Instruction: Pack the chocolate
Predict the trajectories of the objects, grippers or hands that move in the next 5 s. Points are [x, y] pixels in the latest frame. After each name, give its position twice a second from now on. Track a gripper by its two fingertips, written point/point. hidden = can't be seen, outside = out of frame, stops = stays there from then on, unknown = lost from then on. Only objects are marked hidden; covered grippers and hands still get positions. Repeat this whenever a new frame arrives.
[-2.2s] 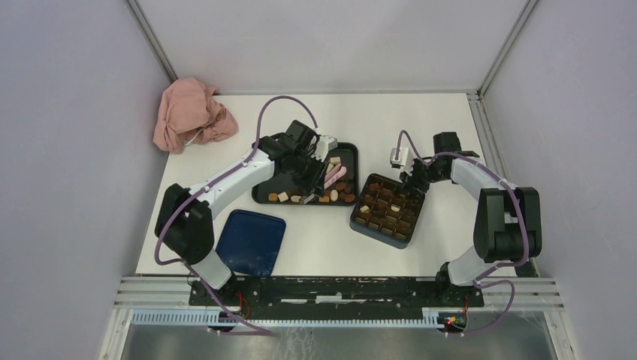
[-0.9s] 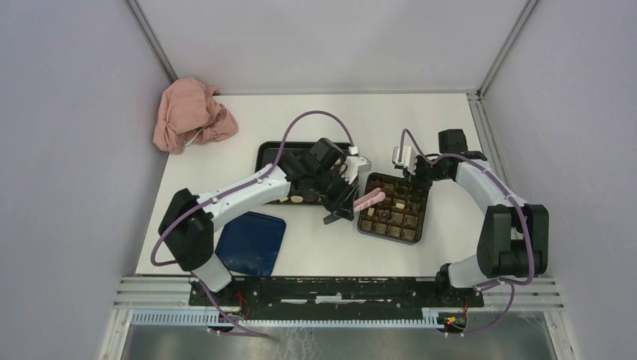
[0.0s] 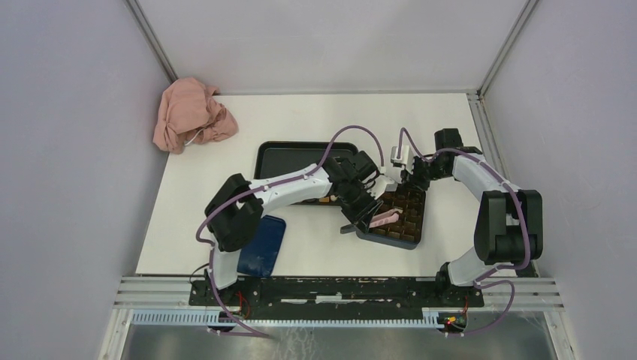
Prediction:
pink-tipped tongs: [371, 222] [369, 218] [367, 215] [344, 201] [303, 179] [303, 178] [304, 179] [305, 178] [304, 179] [305, 181] [313, 182]
robot's left gripper: [363, 230]/[366, 233] [365, 230]/[368, 233] [365, 228]/[369, 232] [340, 197]/[344, 200] [295, 189]/[301, 191] [293, 183]/[300, 186] [293, 184]/[301, 188] [296, 183]/[302, 186] [295, 187]/[301, 190] [297, 189]/[303, 191] [305, 186]/[311, 189]
robot's right gripper: [401, 186]/[402, 182] [401, 189]/[402, 178] [400, 190]/[402, 175] [402, 185]/[405, 169] [401, 185]/[404, 169] [401, 186]/[404, 170] [401, 187]/[404, 171] [401, 188]/[404, 171] [401, 188]/[404, 172] [401, 187]/[404, 170] [402, 191]/[404, 177]

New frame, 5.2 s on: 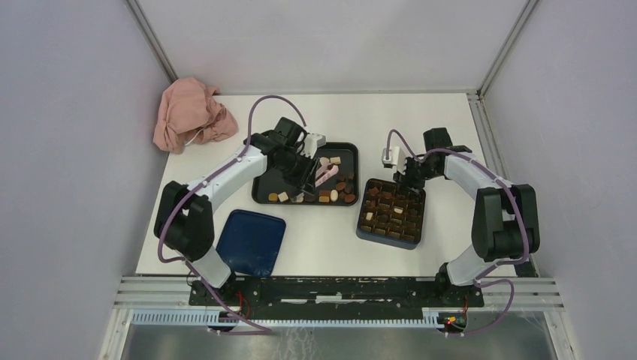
pink-tipped tongs: [317, 183] [329, 189] [353, 205] [365, 216] [367, 217] [369, 216] [377, 223] [382, 228] stops
robot's left gripper: [309, 191]/[315, 193] [324, 197]/[329, 200] [347, 212]/[351, 216] [361, 227]/[365, 231] [361, 224]/[365, 229] [363, 224]/[366, 229] [371, 231]/[375, 236] [375, 235]/[379, 240] stops
robot's right gripper: [399, 189]/[400, 181] [401, 185]/[401, 184] [403, 174]/[403, 174] stops

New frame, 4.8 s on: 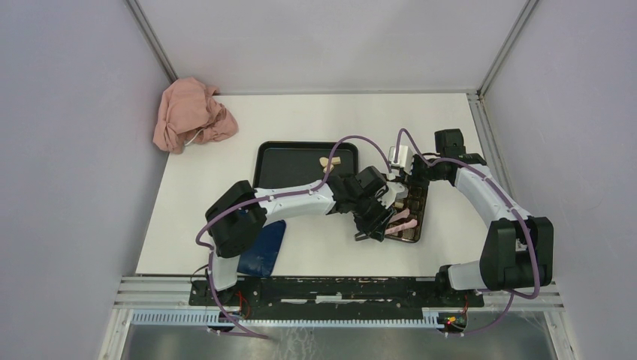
pink-tipped tongs: [385, 228] [383, 227] [365, 218] [328, 189] [304, 178] [302, 179] [306, 178] stops
robot's left gripper: [377, 233]/[382, 240] [375, 233]/[381, 239] [363, 229]/[368, 235] [321, 190]/[328, 194] [296, 185]/[304, 188] [293, 188]/[300, 190] [299, 184]/[305, 186] [304, 183]/[311, 185] [306, 179]/[313, 182] [306, 181]/[312, 183] [302, 180]/[308, 183]

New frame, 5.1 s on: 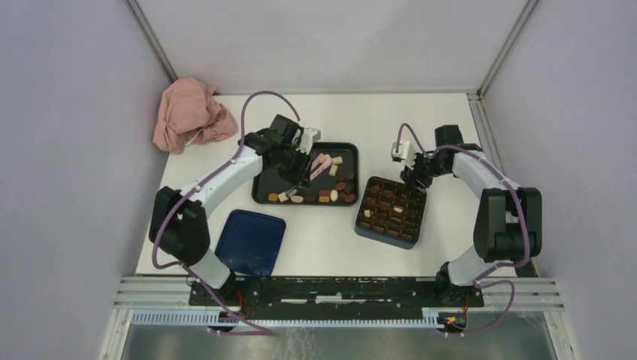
blue chocolate box with compartments: [391, 213] [394, 210] [398, 207] [401, 205] [402, 205] [401, 206] [398, 210] stops
pink-tipped tongs: [309, 176] [326, 193] [340, 209] [349, 221] [351, 226] [351, 227] [336, 195] [318, 183] stops
rounded white chocolate: [325, 158] [347, 177] [364, 195] [371, 209] stops
robot's left gripper: [304, 184]/[309, 187] [321, 203]/[326, 207] [334, 214]/[338, 218] [341, 230]/[345, 235] [342, 232]/[347, 238] [340, 229]/[347, 237] [335, 206]/[342, 211] [309, 186]/[317, 189] [308, 190]/[316, 193] [312, 191]/[319, 193] [314, 194]/[321, 196]
robot's right gripper: [404, 188]/[407, 175] [405, 185]/[405, 185] [412, 179]/[412, 178] [414, 179]/[414, 178] [414, 179]/[414, 178] [414, 179]/[414, 178] [411, 185]/[411, 184] stops

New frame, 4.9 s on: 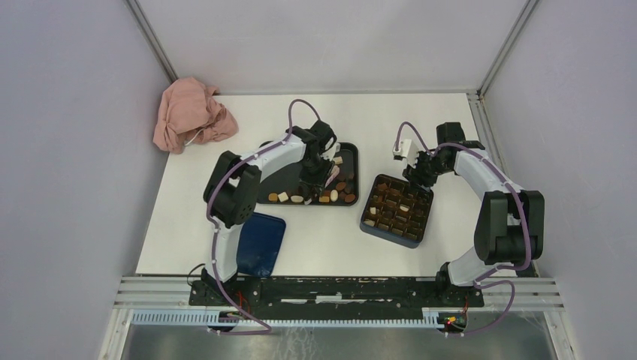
blue chocolate box with compartments: [397, 211] [397, 211] [397, 211] [397, 211] [397, 209] [399, 206] [402, 202] [404, 198] stops
pink-tipped tongs: [322, 183] [320, 183] [314, 182] [312, 183] [313, 184] [327, 186] [340, 201] [353, 216] [359, 222] stops
rounded white chocolate: [373, 211] [373, 211] [373, 211] [373, 211] [373, 209] [374, 205] [376, 201] [378, 197] stops
rectangular white chocolate: [333, 170] [330, 169] [325, 167] [324, 165] [327, 163] [343, 164] [359, 181] [374, 199] [382, 208] stops
robot's left gripper: [315, 193]/[322, 195] [313, 193]/[319, 195] [307, 189]/[312, 191] [305, 192]/[310, 193] [308, 193]/[314, 195] [323, 196]/[328, 198] [340, 209]/[344, 211] [350, 230]/[354, 232] [353, 230]/[357, 233] [355, 225]/[359, 228] [356, 226]/[360, 229]
robot's right gripper: [410, 187]/[414, 174] [410, 187]/[414, 174] [408, 187]/[412, 173] [409, 186]/[413, 173] [410, 183]/[410, 182] [413, 179]/[413, 179] [418, 171]/[418, 171] stops

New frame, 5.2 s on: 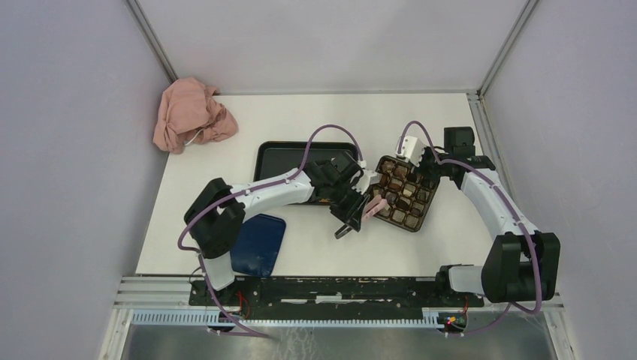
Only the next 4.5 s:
blue chocolate box with compartments: [403, 194] [402, 195] [400, 197] [397, 204] stops
pink-tipped tongs: [361, 218] [358, 214] [355, 209] [321, 187] [316, 181] [320, 175] [318, 175] stops
robot's left gripper: [355, 226]/[359, 229] [353, 229]/[358, 233] [351, 222]/[356, 226] [312, 189]/[317, 191] [307, 185]/[313, 189] [309, 179]/[315, 183] stops
robot's right gripper: [416, 167]/[417, 167] [416, 169]/[416, 168] [415, 170]/[415, 170] [411, 179]/[411, 179] [410, 183]/[411, 180] [409, 186]/[413, 174] stops

